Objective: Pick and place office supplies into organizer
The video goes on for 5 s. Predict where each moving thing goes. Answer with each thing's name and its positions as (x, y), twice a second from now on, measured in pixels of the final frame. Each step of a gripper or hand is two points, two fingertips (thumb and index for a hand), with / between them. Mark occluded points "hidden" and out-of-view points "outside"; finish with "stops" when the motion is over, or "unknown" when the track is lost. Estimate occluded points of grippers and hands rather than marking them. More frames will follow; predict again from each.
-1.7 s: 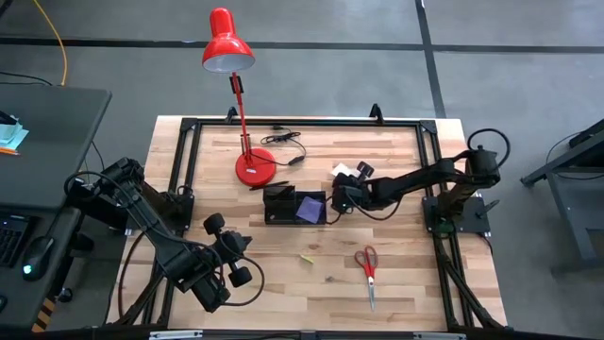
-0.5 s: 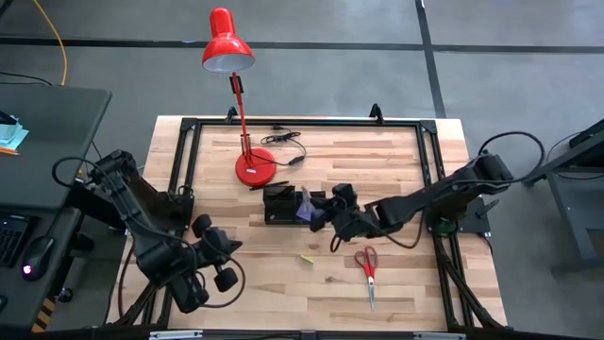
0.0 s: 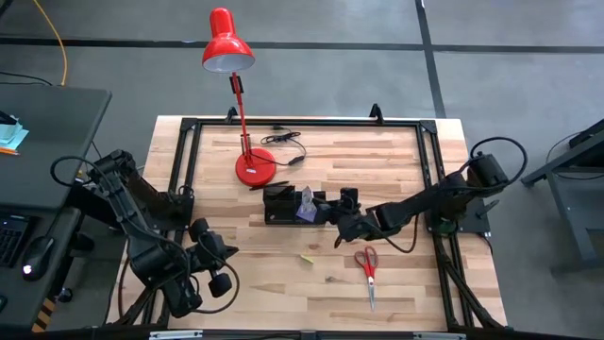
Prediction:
small white packet: (307, 198) (305, 200) (304, 202) (304, 204) (310, 211) stops
robot's left gripper: (238, 250)/(238, 250) (238, 249)/(238, 249) (238, 250)/(238, 250) (237, 250)/(237, 250) (237, 250)/(237, 250) (239, 263)/(239, 263) (284, 259)/(282, 267) (307, 260)/(303, 271) (308, 256)/(305, 265) (306, 255)/(303, 263) (303, 256)/(303, 258)
robot's right gripper: (313, 199)/(313, 199) (316, 199)/(316, 199) (308, 201)/(308, 201) (308, 201)/(310, 202) (317, 190)/(322, 191) (336, 217)/(338, 215) (329, 258)/(332, 252) (345, 250)/(347, 244) (349, 249)/(351, 243) stops

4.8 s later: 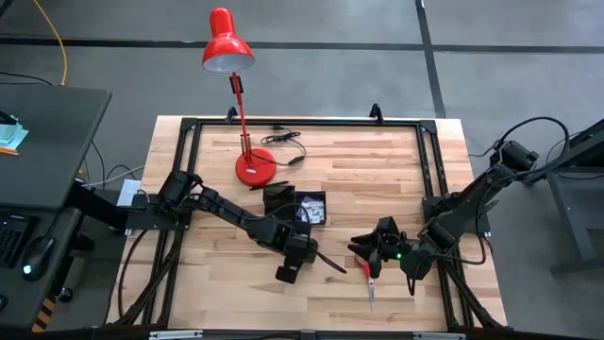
robot's left gripper: (304, 256)/(303, 260) (301, 251)/(301, 252) (284, 212)/(284, 213) (278, 215)/(278, 215) (277, 211)/(276, 216) (298, 265)/(296, 269) (284, 275)/(283, 278) (268, 282)/(268, 285) (264, 281)/(264, 284) stops
robot's right gripper: (348, 246)/(351, 240) (348, 246)/(351, 240) (348, 245)/(351, 240) (348, 245)/(351, 239) (348, 246)/(350, 240) (352, 254)/(354, 248) (334, 289)/(333, 277) (331, 284)/(330, 271) stops

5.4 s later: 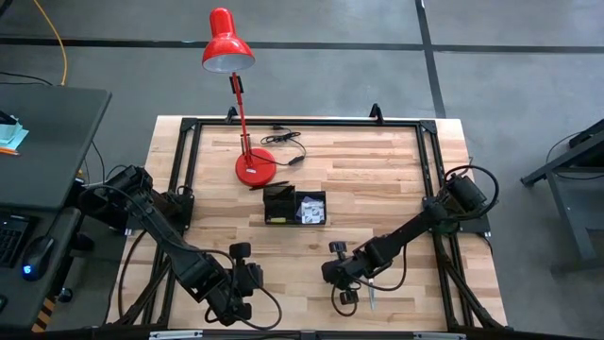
red-handled scissors: (368, 272) (368, 272) (368, 272) (368, 272) (368, 272) (368, 272) (368, 272) (368, 272) (368, 272) (368, 272) (360, 250)
robot's left gripper: (260, 279)/(260, 282) (256, 277)/(256, 280) (252, 274)/(252, 277) (250, 272)/(250, 275) (247, 273)/(247, 276) (254, 274)/(254, 277) (254, 278)/(254, 281) stops
robot's right gripper: (328, 279)/(328, 278) (306, 259)/(306, 259) (285, 216)/(285, 216) (276, 216)/(277, 212) (294, 227)/(295, 222) (345, 261)/(353, 255) (363, 264)/(374, 260) (361, 259)/(372, 256) (360, 257)/(370, 255) (364, 255)/(366, 255) (358, 236)/(358, 235)

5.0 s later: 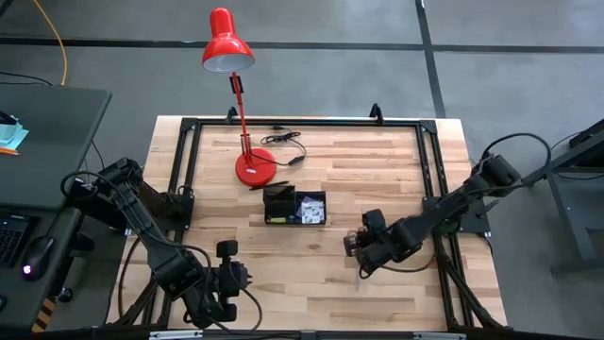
red-handled scissors: (360, 250) (321, 187) (293, 176) (275, 173) (273, 182) (270, 188) (268, 190) stops
robot's left gripper: (251, 279)/(251, 282) (247, 266)/(247, 269) (246, 267)/(247, 270) (246, 266)/(247, 269) (246, 266)/(247, 269) (242, 262)/(243, 265) (239, 263)/(239, 266) (238, 264)/(239, 267) (231, 247)/(232, 249) (240, 213)/(241, 215) (229, 180)/(231, 181)
robot's right gripper: (358, 236)/(358, 235) (320, 175)/(320, 175) (289, 152)/(289, 152) (272, 162)/(272, 162) (266, 171)/(267, 171) (268, 185)/(270, 180) (272, 197)/(278, 187) (272, 191)/(277, 181) (284, 175)/(288, 168) (293, 170)/(294, 163) (285, 174)/(285, 168)

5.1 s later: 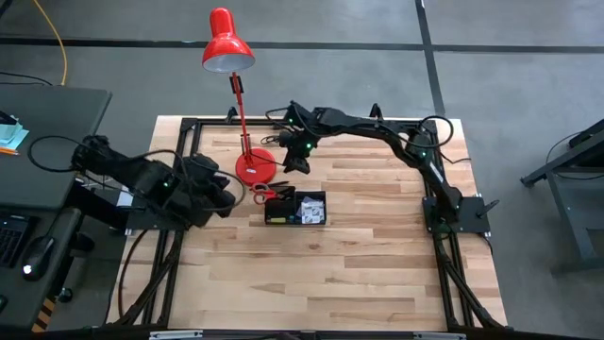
human hand: outside (6, 267)/(25, 256) (16, 263)/(33, 248) (19, 261)/(37, 250) (20, 260)/(40, 251) stops
robot's left gripper: (228, 179)/(229, 181) (218, 174)/(220, 176) (214, 175)/(216, 177) (215, 177)/(216, 179) (215, 178)/(217, 179) (217, 178)/(218, 179) stops
robot's right gripper: (285, 173)/(284, 167) (286, 181)/(284, 175) (280, 187)/(279, 177) (278, 176)/(279, 168) (280, 173)/(279, 166) (291, 172)/(290, 166) (302, 173)/(301, 168) (306, 185)/(305, 180) (306, 193)/(305, 187) (306, 189)/(306, 187) (312, 188)/(312, 188)

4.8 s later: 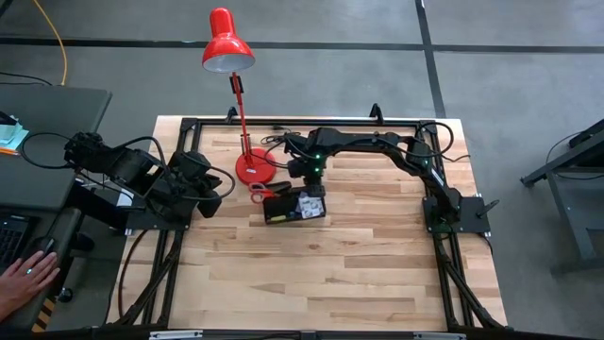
small white packet: (311, 207) (318, 202) (328, 188) (344, 183) stops
yellow eraser: (278, 218) (285, 211) (295, 194) (311, 189) stops
small metal sharpener: (292, 214) (298, 208) (309, 191) (325, 186) stops
red-handled scissors: (265, 193) (275, 183) (286, 168) (301, 162) (305, 163) stops
black desk organizer: (293, 204) (301, 197) (312, 181) (328, 176) (331, 177) stops
purple sticky notes: (309, 205) (316, 200) (327, 186) (343, 180) stops
robot's left gripper: (220, 180)/(222, 182) (222, 180)/(223, 182) (223, 181)/(224, 183) (223, 178)/(225, 180) (227, 179)/(228, 180) (229, 181)/(230, 183) (239, 191)/(241, 194) (252, 198)/(263, 205) (257, 195)/(269, 200) (257, 195)/(267, 200) (259, 190)/(269, 195)
robot's right gripper: (308, 188)/(308, 188) (317, 184)/(317, 183) (329, 170)/(329, 170) (344, 164)/(344, 164) (349, 167)/(349, 167) (350, 167)/(350, 161) (346, 132)/(348, 126) (352, 134)/(352, 129) (357, 135)/(357, 131) stops

